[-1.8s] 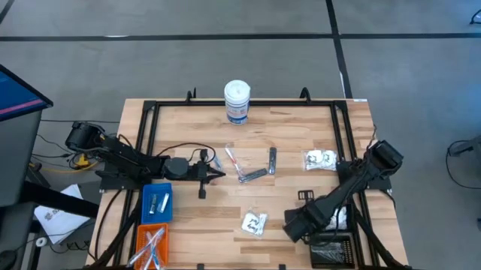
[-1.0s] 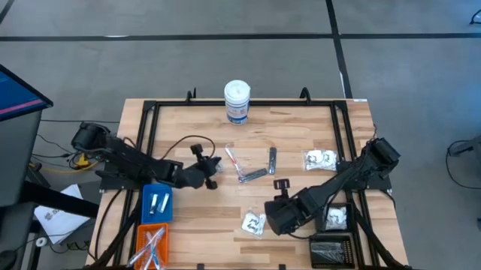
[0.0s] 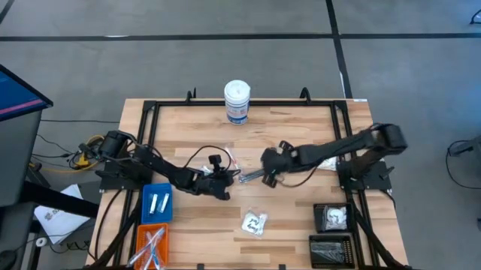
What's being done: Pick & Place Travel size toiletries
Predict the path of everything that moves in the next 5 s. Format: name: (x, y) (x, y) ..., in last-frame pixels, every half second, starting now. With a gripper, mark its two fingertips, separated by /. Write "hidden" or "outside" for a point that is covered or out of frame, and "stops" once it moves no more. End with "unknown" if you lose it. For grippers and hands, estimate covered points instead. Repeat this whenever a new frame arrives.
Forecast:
robot's left gripper: (234, 171)/(234, 171) (249, 177)/(249, 177) (263, 167)/(263, 167) (267, 166)/(267, 166) stops
robot's right gripper: (267, 163)/(267, 163) (279, 157)/(279, 157) (279, 160)/(279, 160) (277, 163)/(279, 162) stops

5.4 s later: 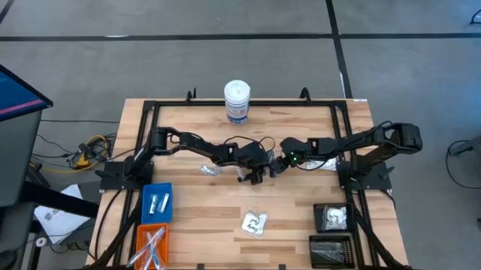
wrapped dark comb: (271, 164) (271, 164) (270, 164) (286, 175) (322, 197) (326, 214) (323, 230) (319, 246) hidden (320, 251) (321, 251)
robot's left gripper: (268, 166)/(268, 166) (267, 167)/(267, 167) (267, 167)/(267, 167) (260, 168)/(260, 168) (237, 145)/(237, 145) (232, 141)/(232, 141) (234, 143)/(234, 143) (233, 147)/(233, 147) (234, 150)/(234, 150) stops
robot's right gripper: (273, 165)/(279, 162) (271, 167)/(277, 164) (267, 167)/(270, 166) (273, 166)/(273, 166) (319, 199)/(319, 198) (334, 241)/(334, 241) (328, 256)/(328, 255) (326, 257)/(326, 255) (300, 241)/(300, 241) (301, 258)/(301, 258) (305, 258)/(305, 258)

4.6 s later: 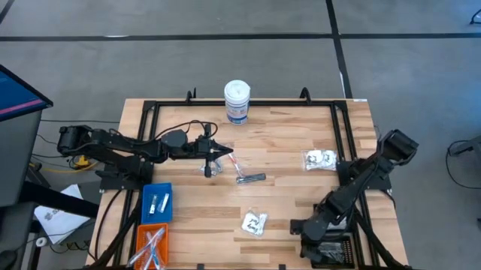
wrapped dark comb: (320, 251) (322, 251) (323, 251) (323, 251) (323, 251) (324, 251) (326, 251) (328, 252) (331, 254) stops
robot's right gripper: (302, 258)/(302, 258) (300, 255)/(300, 255) (303, 246)/(303, 246) (303, 244)/(303, 244) (301, 243)/(301, 243) (288, 235)/(288, 235) (294, 241)/(294, 241) (308, 253)/(308, 253) (314, 256)/(314, 256) (316, 256)/(316, 256) (309, 251)/(309, 251)

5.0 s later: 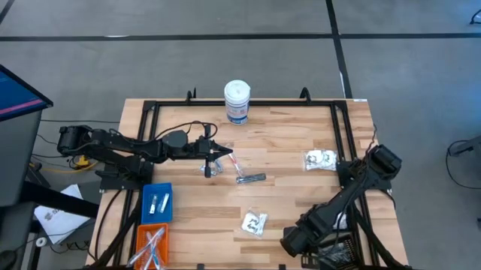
robot's right gripper: (309, 251)/(309, 251) (316, 253)/(316, 253) (313, 252)/(313, 252) (315, 253)/(315, 253) (300, 242)/(300, 242) (261, 194)/(261, 194) (245, 184)/(245, 184) (235, 169)/(235, 169) (247, 148)/(247, 148) (278, 130)/(278, 130) (276, 135)/(276, 135)

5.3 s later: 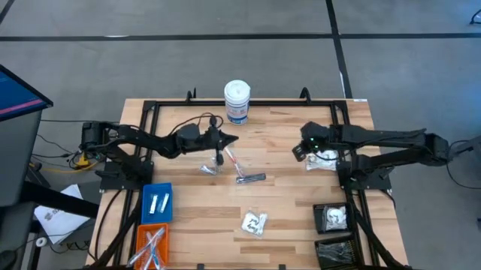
white toiletry packet: (314, 160) (314, 160) (314, 160) (314, 161) (315, 168) (316, 175) (322, 200) (328, 220) (330, 219) (328, 218) (326, 217)
robot's left gripper: (239, 138)/(239, 138) (241, 133)/(241, 133) (254, 145)/(254, 145) (253, 147)/(253, 147) (253, 148)/(253, 148) (253, 148)/(253, 148) (254, 150)/(254, 150) (256, 153)/(256, 153) (257, 157)/(257, 157) stops
robot's right gripper: (300, 144)/(300, 144) (320, 158)/(326, 156) (319, 157)/(328, 155) (319, 154)/(319, 154) (307, 147)/(307, 147) (322, 169)/(322, 169) (336, 199)/(336, 199) (334, 216)/(334, 216) (339, 214)/(339, 214) (336, 214)/(336, 214) (330, 214)/(331, 214)

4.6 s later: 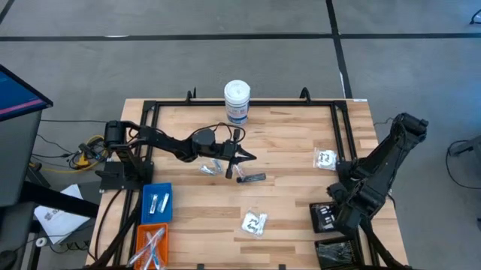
white toiletry packet: (327, 218) (325, 217) (323, 217) (320, 216) (312, 218) stops
black mesh basket: (330, 217) (328, 217) (326, 217) (323, 216) (316, 217) (312, 217) stops
robot's left gripper: (257, 159)/(257, 159) (257, 158)/(257, 158) (260, 184)/(260, 184) (274, 195)/(274, 195) (284, 224)/(284, 224) (290, 213)/(290, 213) (290, 217)/(290, 217) stops
robot's right gripper: (334, 214)/(334, 214) (330, 214)/(331, 214) (330, 216)/(331, 216) (325, 217)/(326, 217) (318, 216)/(318, 216) (307, 214)/(307, 214) (302, 214)/(302, 214) (295, 215)/(298, 213) (304, 216)/(308, 214) (301, 213)/(301, 213) (300, 215)/(300, 215)

